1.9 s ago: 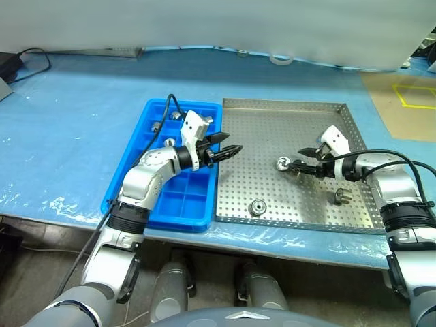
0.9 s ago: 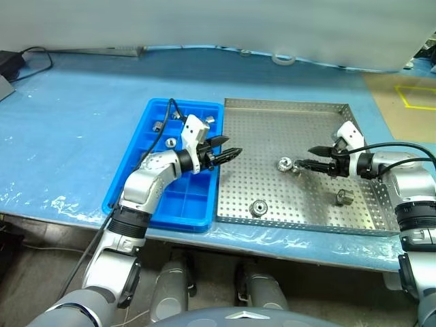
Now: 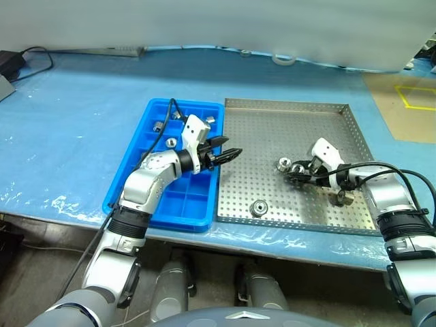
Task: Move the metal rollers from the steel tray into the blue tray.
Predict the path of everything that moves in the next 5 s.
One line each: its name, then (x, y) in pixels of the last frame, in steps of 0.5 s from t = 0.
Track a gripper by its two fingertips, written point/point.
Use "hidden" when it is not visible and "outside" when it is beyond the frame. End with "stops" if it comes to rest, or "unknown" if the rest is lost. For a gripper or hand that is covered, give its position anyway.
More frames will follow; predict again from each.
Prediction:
metal roller: (284, 165) (279, 159) (258, 134) (254, 144) (247, 143) (244, 142) (245, 143) (245, 142) (244, 141) (181, 100) (199, 117)
metal roller: (297, 170) (292, 166) (274, 141) (270, 149) (262, 148) (258, 145) (260, 146) (259, 145) (258, 143) (312, 158) (303, 158)
left gripper: (229, 138)/(243, 150) (232, 134)/(245, 140) (242, 138)/(248, 139) (247, 132)/(253, 128) (250, 136)/(255, 129) (251, 138)/(257, 132) (253, 138)/(259, 134) (251, 139)/(257, 134) (249, 138)/(255, 133) (187, 94)/(193, 89) (204, 110)/(212, 109)
right gripper: (293, 163)/(285, 175) (287, 158)/(280, 169) (268, 131)/(259, 149) (262, 140)/(255, 157) (254, 138)/(247, 155) (253, 134)/(244, 153) (255, 136)/(246, 153) (255, 135)/(246, 152) (254, 132)/(245, 149) (313, 151)/(306, 163) (303, 148)/(295, 162)

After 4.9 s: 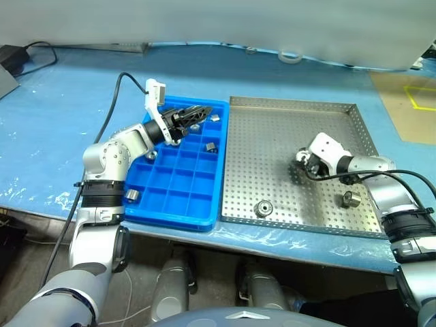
metal roller: (200, 117) (198, 121) (173, 147) (159, 162) (148, 169) hidden hidden hidden hidden (153, 179) (162, 174)
metal roller: (303, 157) (305, 161) (307, 163) hidden hidden hidden hidden (283, 154) (230, 130) (231, 128) (242, 126)
metal roller: (264, 208) (262, 208) (263, 209) (262, 209) (262, 209) (260, 209) (258, 208) (254, 206) (253, 206) (255, 206) (262, 206)
metal roller: (352, 199) (349, 197) hidden hidden hidden hidden hidden (339, 193) (337, 191) hidden (350, 196)
left gripper: (204, 109)/(212, 108) (204, 113)/(212, 112) (181, 142)/(188, 148) (166, 158)/(174, 165) (161, 162)/(170, 171) (191, 152)/(202, 164) (220, 142)/(233, 158) (238, 139)/(252, 157) (234, 140)/(247, 157) (173, 97)/(193, 105) (157, 106)/(180, 111)
right gripper: (305, 150)/(298, 163) (296, 140)/(284, 158) (249, 111)/(238, 135) (237, 117)/(227, 140) (241, 125)/(231, 147) (266, 126)/(252, 145) (291, 127)/(274, 143) (308, 128)/(289, 144) (311, 126)/(290, 141) (260, 112)/(241, 123) (242, 119)/(227, 127)

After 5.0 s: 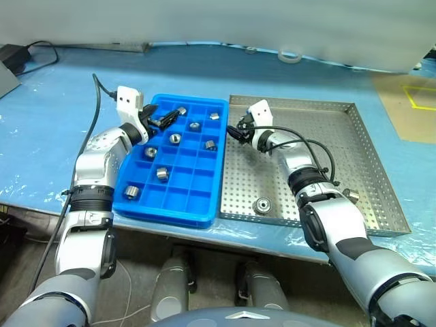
metal roller: (162, 174) (163, 174) (163, 174) (162, 174) (160, 175) (162, 175) (164, 176) (165, 177) (167, 176) (169, 174) (171, 172)
metal roller: (242, 126) (243, 127) (242, 128) (239, 128) (235, 127) (235, 136) (236, 151) (226, 163) (215, 162) (203, 162) (193, 161)
metal roller: (262, 206) (263, 206) (263, 207) (262, 206) (261, 206) (263, 207) (263, 209) (264, 211) (266, 211) (268, 212) (270, 213)
metal roller: (350, 196) (352, 197) (352, 198) (351, 197) (349, 196) (351, 199) (351, 203) hidden hidden hidden (362, 211)
left gripper: (157, 106)/(180, 111) (166, 109)/(186, 117) (173, 114)/(194, 122) (178, 117)/(198, 124) (182, 119)/(201, 127) (177, 128)/(196, 139) (167, 139)/(184, 155) (156, 149)/(171, 168) (148, 148)/(165, 165) (141, 147)/(159, 162) (138, 144)/(157, 158)
right gripper: (242, 119)/(227, 127) (246, 121)/(230, 129) (248, 120)/(231, 127) (244, 121)/(230, 129) (241, 123)/(229, 131) (240, 131)/(230, 142) (241, 145)/(233, 159) (230, 157)/(224, 174) (217, 152)/(211, 169) (203, 147)/(198, 164) (202, 138)/(196, 156)

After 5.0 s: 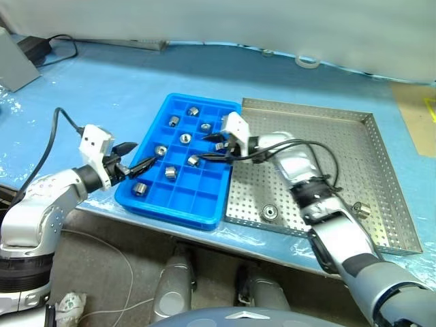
metal roller: (171, 172) hidden hidden (160, 176) (160, 177) (158, 178) hidden hidden hidden hidden hidden
metal roller: (193, 161) (185, 160) hidden hidden hidden hidden hidden hidden hidden hidden hidden
metal roller: (270, 213) (261, 209) (255, 208) (260, 208) (257, 200) (252, 204) (256, 203) (260, 203) (258, 202) (258, 201) (258, 196)
metal roller: (362, 211) (347, 202) hidden hidden hidden hidden hidden (352, 202) (347, 200) hidden hidden
left gripper: (138, 144)/(157, 158) (196, 145)/(211, 164) (210, 148)/(223, 165) (206, 145)/(221, 161) (208, 146)/(221, 162) (206, 146)/(220, 163) stops
right gripper: (202, 138)/(196, 156) (255, 175)/(255, 196) (262, 182)/(258, 200) (274, 193)/(270, 211) (274, 189)/(271, 207) (272, 191)/(271, 210) (268, 167)/(265, 186) (264, 143)/(259, 163) (259, 179)/(258, 199) (256, 190)/(258, 213) (260, 192)/(258, 213)

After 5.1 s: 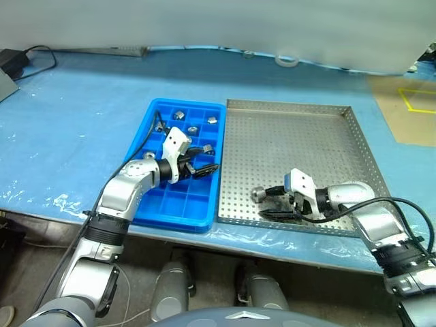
metal roller: hidden hidden hidden hidden hidden hidden hidden hidden (162, 184) (165, 192) (163, 193)
metal roller: (258, 195) (249, 165) (249, 146) (253, 131) hidden (262, 103) (263, 98) hidden hidden hidden hidden
metal roller: hidden hidden hidden (332, 183) hidden hidden hidden hidden (352, 197) (358, 203) hidden
left gripper: (205, 149)/(219, 166) (206, 151)/(220, 167) (205, 151)/(220, 167) (205, 149)/(221, 165) (205, 144)/(221, 158) (200, 135)/(218, 145) (201, 129)/(220, 140) (195, 127)/(214, 136) (189, 124)/(208, 131) (194, 125)/(214, 132) (201, 126)/(220, 134)
right gripper: (261, 192)/(258, 213) (253, 165)/(249, 181) (258, 153)/(249, 166) (247, 110)/(237, 120) (263, 100)/(248, 106) (271, 95)/(259, 101) (276, 94)/(265, 99) (272, 100)/(260, 105) (268, 106)/(255, 111) (270, 107)/(258, 112) (278, 93)/(267, 98)

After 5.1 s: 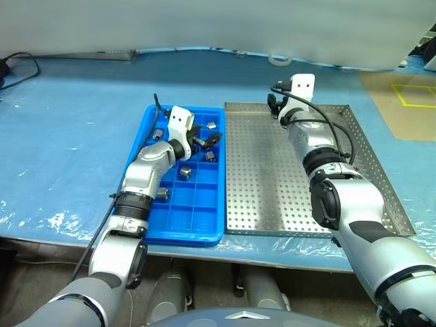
metal roller: (162, 193) (162, 192) (163, 192) (167, 192) hidden hidden hidden hidden hidden (160, 198) (174, 190)
metal roller: (185, 172) (185, 171) (185, 171) hidden hidden hidden hidden hidden hidden (183, 174) (198, 169)
metal roller: hidden hidden hidden (286, 113) (273, 114) (273, 114) (274, 115) (274, 115) (274, 115) (279, 116) (300, 122)
metal roller: hidden hidden hidden (362, 206) (349, 202) (349, 202) (349, 205) (350, 203) (337, 190) (274, 153) (223, 166)
left gripper: (202, 126)/(221, 134) (199, 129)/(217, 138) (201, 131)/(219, 139) (213, 141)/(230, 152) (231, 153)/(246, 167) (240, 152)/(256, 166) (240, 152)/(256, 165) (238, 151)/(255, 165) (233, 145)/(250, 159) (205, 128)/(222, 141) (151, 147)/(171, 160)
right gripper: (280, 90)/(269, 95) (279, 106)/(268, 110) (287, 110)/(275, 116) (338, 114)/(321, 125) (382, 181)/(367, 193) (360, 193)/(348, 207) (349, 194)/(338, 209) (349, 194)/(339, 208) (337, 184)/(327, 197) (272, 146)/(264, 162) (221, 156)/(218, 176)

